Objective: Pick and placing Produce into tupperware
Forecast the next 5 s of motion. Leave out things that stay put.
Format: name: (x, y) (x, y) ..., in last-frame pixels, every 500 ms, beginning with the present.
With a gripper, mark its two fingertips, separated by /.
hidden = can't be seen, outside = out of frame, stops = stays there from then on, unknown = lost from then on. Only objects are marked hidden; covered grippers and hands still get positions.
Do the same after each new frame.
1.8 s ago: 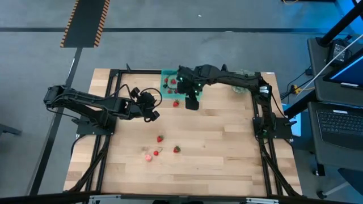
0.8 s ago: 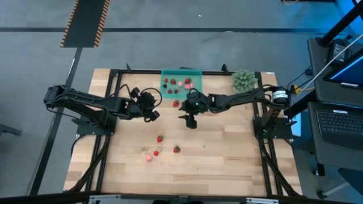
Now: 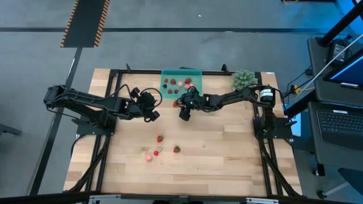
robot's right gripper: (179, 107)/(182, 101) (178, 106)/(181, 100) (177, 105)/(180, 100) (177, 108)/(179, 102) (178, 107)/(179, 102) (178, 105)/(179, 102) (179, 104)/(179, 104) (179, 96)/(179, 96) (179, 108)/(181, 103) stops

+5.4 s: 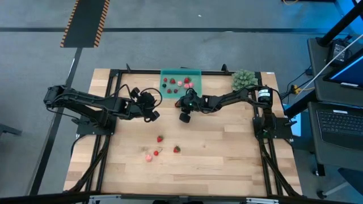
red strawberry: (178, 104) (177, 103) (177, 99) (178, 81) (177, 75) (175, 79) (176, 76) (176, 79) stops
robot's right gripper: (179, 107)/(180, 104) (180, 106)/(180, 106) (180, 102)/(180, 101) (182, 80)/(182, 80) (180, 77)/(180, 77) (177, 79)/(177, 79) (179, 77)/(179, 77) (178, 78)/(179, 77) (177, 78)/(177, 77) (184, 83)/(185, 80) (198, 101)/(200, 97)

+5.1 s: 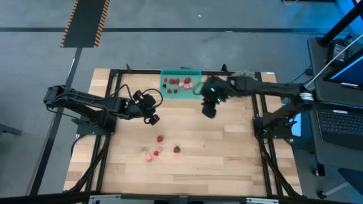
robot's left gripper: (156, 103)/(158, 105) (163, 125)/(164, 128) (159, 141)/(159, 144) (158, 140)/(157, 149) (157, 142)/(157, 151) (156, 150)/(155, 159) (158, 144)/(160, 152) (161, 132)/(165, 138) (161, 131)/(165, 137) (162, 134)/(163, 136) (168, 132)/(168, 132)
robot's right gripper: (201, 105)/(203, 101) (205, 134)/(206, 130) (200, 148)/(200, 143) (199, 150)/(199, 143) (198, 151)/(198, 143) (188, 155)/(187, 147) (182, 149)/(182, 142) (182, 148)/(182, 141) (182, 148)/(182, 141) (182, 148)/(182, 141) (181, 145)/(181, 138)

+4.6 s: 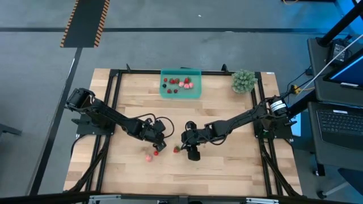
robot's left gripper: (163, 135)/(163, 135) (171, 129)/(171, 129) (183, 82)/(183, 82) (182, 62)/(182, 62) (186, 72)/(186, 72) (184, 72)/(184, 72) (186, 73)/(186, 74) (186, 71)/(187, 73) (184, 72)/(186, 76) (172, 84)/(174, 90) (165, 107)/(167, 114)
robot's right gripper: (182, 148)/(182, 141) (183, 140)/(183, 132) (205, 104)/(207, 95) (214, 100)/(217, 92) (214, 101)/(217, 93) (214, 101)/(217, 93) (214, 101)/(217, 93) (214, 102)/(217, 93) (214, 102)/(217, 93) (214, 102)/(217, 94) (212, 104)/(215, 96)

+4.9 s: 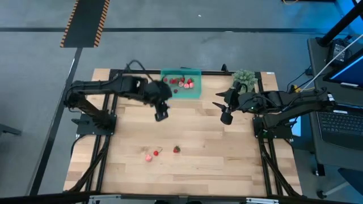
robot's left gripper: (167, 101)/(169, 107) (164, 124)/(165, 131) (177, 132)/(179, 138) (179, 143)/(180, 149) (179, 144)/(180, 149) (180, 146)/(180, 147) (184, 127)/(184, 127) (175, 87)/(175, 87) (169, 67)/(169, 67) (172, 72)/(172, 72) (174, 72)/(174, 72)
robot's right gripper: (213, 103)/(216, 95) (210, 106)/(212, 98) (214, 106)/(216, 98) (215, 106)/(217, 99) (215, 107)/(218, 99) (215, 107)/(218, 99) (216, 107)/(218, 99) (215, 107)/(218, 99) (217, 94)/(221, 87) (222, 78)/(228, 73) (223, 76)/(229, 71)

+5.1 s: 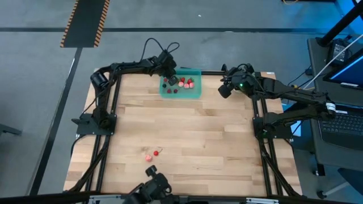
robot's left gripper: (174, 74)/(174, 74) (172, 75)/(172, 75) (173, 76)/(173, 76) (172, 76)/(174, 79) (168, 75)/(171, 80) (161, 103)/(164, 109) (154, 130)/(156, 136) (154, 144)/(156, 149) (149, 152)/(151, 158) (146, 155)/(148, 162) (149, 156)/(150, 164)
robot's right gripper: (223, 76)/(229, 71) (224, 76)/(229, 71) (224, 77)/(230, 72) (224, 77)/(230, 72) (224, 78)/(230, 72) (221, 83)/(225, 77) (220, 103)/(224, 97) (219, 116)/(221, 110) stops

